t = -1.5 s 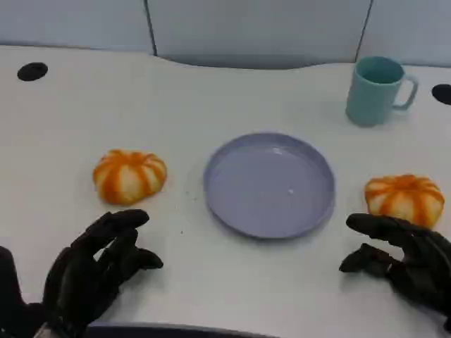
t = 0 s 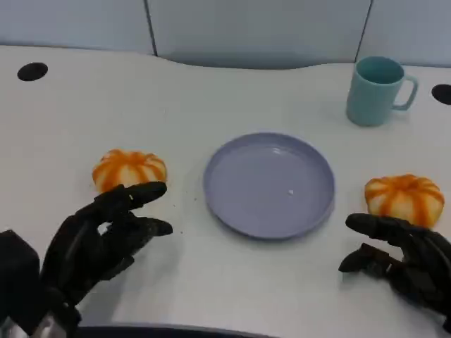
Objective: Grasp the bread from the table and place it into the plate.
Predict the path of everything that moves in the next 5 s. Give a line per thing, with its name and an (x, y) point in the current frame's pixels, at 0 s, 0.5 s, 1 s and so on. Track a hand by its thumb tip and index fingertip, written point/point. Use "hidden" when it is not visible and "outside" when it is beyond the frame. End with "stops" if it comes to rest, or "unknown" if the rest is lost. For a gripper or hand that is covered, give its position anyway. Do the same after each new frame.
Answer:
orange striped bread roll: (130, 177) (130, 177) (130, 177) (130, 177) (130, 177) (130, 177) (130, 177) (131, 177) (132, 181) (133, 184) (135, 186)
left robot hand: (171, 229)/(164, 187) (163, 219)/(165, 160) (156, 208)/(166, 133) (144, 200)/(163, 123) (136, 202)/(153, 127) (130, 203)/(147, 138) (130, 207)/(144, 151) (135, 214)/(143, 163) (138, 213)/(146, 167) (141, 212)/(148, 171) (143, 211)/(150, 172)
right robot hand: (341, 268)/(347, 221) (340, 267)/(347, 220) (339, 266)/(347, 219) (338, 266)/(346, 219) (338, 266)/(346, 220) (338, 266)/(346, 220) (339, 265)/(347, 219) (339, 270)/(347, 222) (340, 274)/(347, 225) (341, 278)/(347, 229) (341, 281)/(347, 231)

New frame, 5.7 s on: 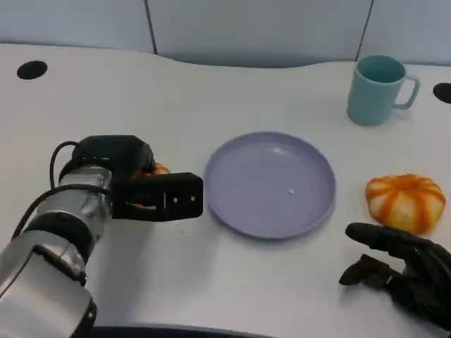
orange striped bread roll: (137, 185) (150, 164) (165, 144) (193, 131) (232, 133) (259, 146) (266, 165) (267, 177) (250, 193) (252, 201) (253, 200)
left robot hand: (144, 208)/(150, 170) (154, 188)/(161, 149) (166, 169)/(174, 129) (190, 160)/(202, 119) (224, 163)/(242, 122) (246, 176)/(269, 137) (252, 195)/(279, 158) (255, 204)/(281, 167) (256, 206)/(288, 164) (262, 199)/(288, 159) (269, 178)/(287, 123)
right robot hand: (341, 281)/(347, 230) (341, 280)/(347, 230) (340, 279)/(347, 229) (338, 277)/(345, 228) (337, 277)/(344, 227) (335, 277)/(342, 227) (332, 278)/(338, 228) stops

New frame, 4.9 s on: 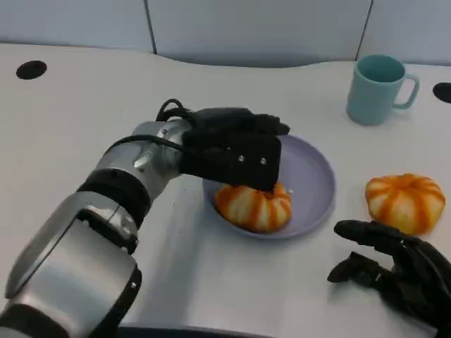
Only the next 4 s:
left robot hand: (268, 185)/(287, 130) (265, 150)/(281, 96) (236, 110)/(241, 74) (223, 139)/(204, 96) (202, 176)/(179, 129) (179, 215)/(158, 165) (165, 246)/(147, 195) (164, 264)/(152, 215) (163, 275)/(155, 227)

